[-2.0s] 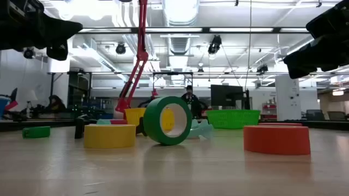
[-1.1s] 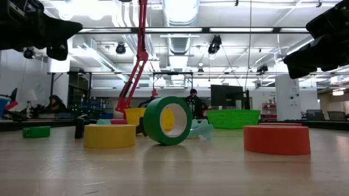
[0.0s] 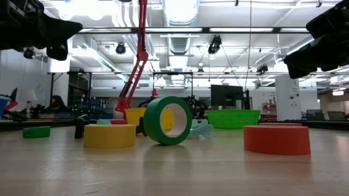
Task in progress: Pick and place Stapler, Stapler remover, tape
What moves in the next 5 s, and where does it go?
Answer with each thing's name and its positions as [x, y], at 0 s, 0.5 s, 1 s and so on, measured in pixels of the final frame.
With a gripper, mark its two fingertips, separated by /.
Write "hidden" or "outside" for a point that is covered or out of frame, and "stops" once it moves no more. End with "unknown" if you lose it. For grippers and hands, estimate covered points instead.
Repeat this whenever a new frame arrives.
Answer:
red tape roll: [280, 132] [280, 132] [280, 132] [280, 132] [280, 132] [280, 132] [278, 130] [268, 118] [250, 99] [231, 83] [235, 99]
robot's right gripper: [286, 63]/[285, 63] [279, 59]/[279, 59] [278, 48]/[278, 48] [280, 15]/[279, 16] [277, 55]/[269, 66] [296, 110]/[282, 113] [290, 144]/[278, 141] [270, 123]/[268, 123] [246, 103]/[244, 102] [224, 84]/[224, 84] [230, 106]/[231, 107]

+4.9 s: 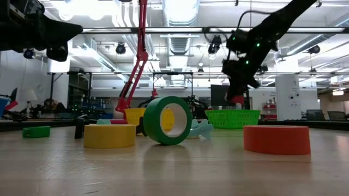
robot's right gripper: [227, 101]/[229, 101] [232, 118]/[233, 118] [233, 122]/[234, 122] [232, 122]/[235, 122] [227, 107]/[231, 108] [222, 94]/[224, 95] [225, 86]/[223, 89] [234, 65]/[227, 72] [247, 53]/[236, 65] [262, 81]/[248, 92] [266, 125]/[252, 128]

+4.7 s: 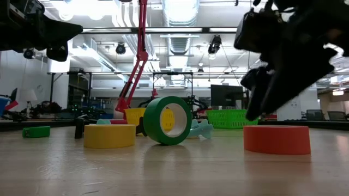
orange tape roll: [277, 140] [278, 139] [279, 138] [262, 112] [235, 79] [232, 72] hidden hidden hidden hidden hidden
robot's right gripper: [266, 113]/[251, 119] [270, 136]/[256, 137] [263, 133]/[257, 134] [250, 110]/[247, 111] [228, 75]/[228, 76] [233, 76]/[233, 76] [235, 97]/[236, 97] [232, 111]/[233, 111] [235, 113]/[235, 113] [236, 117]/[236, 117] [236, 118]/[237, 117]

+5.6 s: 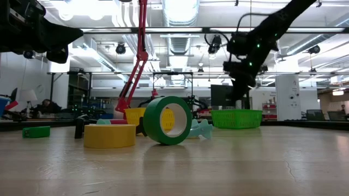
green tape roll: [167, 120] [167, 120] [167, 120] [167, 120] [166, 120] [158, 120] [149, 120] [146, 120] [147, 120] [150, 119] [173, 110]
robot's right gripper: [230, 103]/[232, 103] [215, 84]/[212, 86] [202, 85]/[196, 86] [187, 98]/[185, 96] [191, 104]/[186, 100] [173, 109]/[172, 103] [167, 110]/[163, 104] [158, 107]/[154, 101] [145, 114]/[140, 107] [142, 112]/[140, 110] [169, 112]/[168, 112]

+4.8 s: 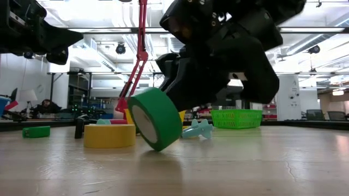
green tape roll: [154, 119] [202, 96] [224, 77] [233, 93] [232, 108] [232, 112] [232, 115] [230, 111] [231, 113] hidden hidden
robot's right gripper: [151, 115]/[149, 114] [198, 93]/[197, 92] [223, 76]/[223, 76] [233, 90]/[233, 90] [231, 105]/[230, 104] [230, 110]/[230, 109] [229, 112]/[228, 111] [226, 111]/[226, 111] [224, 104]/[224, 104] [230, 106]/[230, 106] [241, 113]/[241, 113]

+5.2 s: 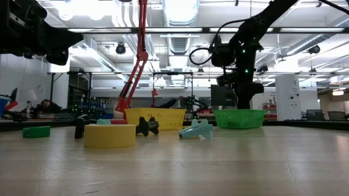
light teal staple remover: [196, 130] [196, 130] [196, 130] [196, 130] [196, 130] [196, 130] [196, 130] [196, 130] [194, 130] [187, 123] [181, 117]
robot's right gripper: [240, 115]/[240, 115] [235, 113]/[235, 113] [227, 107]/[227, 107] [218, 96]/[217, 95] [213, 81]/[209, 83] [207, 67]/[201, 69] [204, 101]/[199, 102] [197, 117]/[192, 116] [195, 124]/[193, 124] [193, 122]/[193, 122] [175, 94]/[175, 94]

